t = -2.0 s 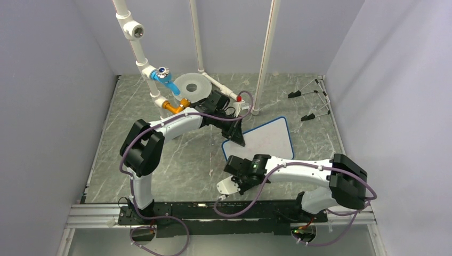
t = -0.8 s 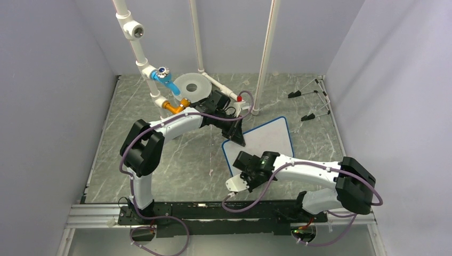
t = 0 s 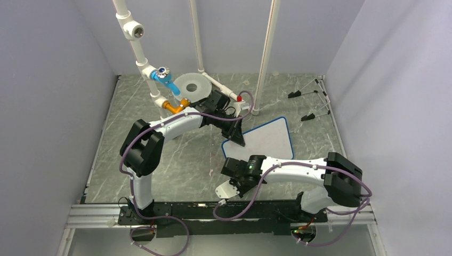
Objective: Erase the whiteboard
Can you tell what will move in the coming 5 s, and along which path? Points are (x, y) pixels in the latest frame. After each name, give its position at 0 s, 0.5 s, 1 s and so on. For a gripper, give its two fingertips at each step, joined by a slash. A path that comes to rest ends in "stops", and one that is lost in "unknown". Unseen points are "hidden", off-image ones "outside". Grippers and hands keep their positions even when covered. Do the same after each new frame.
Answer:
robot's right gripper: (247, 181)/(246, 181) (256, 177)/(256, 177) (250, 181)/(250, 181) (244, 181)/(244, 181) (255, 175)/(255, 174) (257, 174)/(256, 174) (255, 161)/(255, 161) (251, 176)/(251, 175) (256, 158)/(256, 158) (256, 176)/(256, 175) (257, 157)/(257, 156)

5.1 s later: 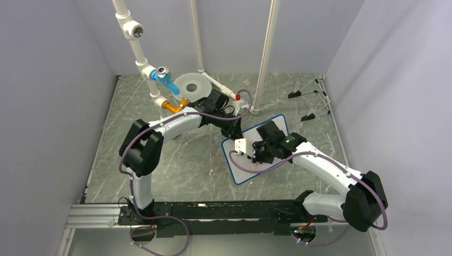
robot's right gripper: (257, 158)/(257, 158) (260, 166)/(259, 165) (255, 174)/(255, 174) (263, 159)/(263, 159) (259, 173)/(259, 173) (263, 158)/(263, 158) (264, 176)/(264, 176) (265, 157)/(265, 157) (266, 171)/(266, 171) (266, 168)/(266, 167) (255, 171)/(255, 170)

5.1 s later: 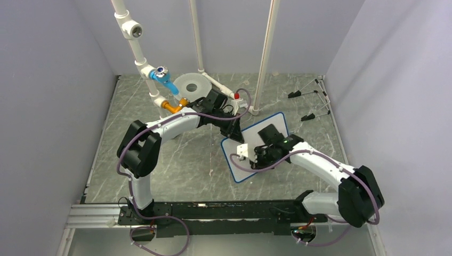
blue-framed whiteboard: (256, 146) (255, 150) (251, 148) (247, 144) (245, 141) (244, 140) (245, 141) (245, 142) (243, 144) (244, 148) (246, 149)
robot's left gripper: (244, 142)/(244, 142) (242, 144)/(243, 144) (240, 142)/(240, 143) (235, 138)/(235, 138) (234, 137)/(234, 137) (232, 136)/(232, 136) (233, 138)/(233, 138) (233, 138)/(233, 138) (231, 140)/(231, 141) (231, 143)/(231, 143) (231, 145)/(231, 146)
robot's right gripper: (260, 166)/(260, 165) (283, 163)/(283, 162) (286, 168)/(286, 164) (279, 165)/(281, 150) (276, 173)/(278, 157) (273, 179)/(272, 160) (270, 169)/(273, 150) (268, 154)/(270, 132) (266, 133)/(266, 111) (259, 141)/(257, 127) (256, 143)/(255, 139)

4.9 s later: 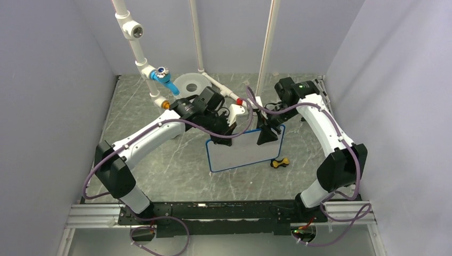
blue-framed whiteboard: (246, 149) (249, 149) (278, 138) (312, 106) (320, 93) (316, 87) (316, 91) (318, 94) stops
robot's left gripper: (231, 144)/(231, 144) (231, 139)/(233, 145) (225, 118)/(232, 137) (207, 128)/(215, 150) (206, 144)/(212, 168) (207, 143)/(212, 167) (208, 143)/(212, 167) (208, 143)/(212, 167) (208, 143)/(212, 167) (207, 143)/(212, 166) (195, 131)/(206, 150)
robot's right gripper: (257, 144)/(255, 135) (260, 139)/(260, 139) (289, 132)/(289, 131) (321, 106)/(322, 106) (332, 88)/(332, 88) (324, 85)/(324, 85) (323, 87)/(324, 87) (323, 87)/(336, 86) (327, 87)/(344, 84) (321, 90)/(341, 84) (305, 114)/(326, 112)

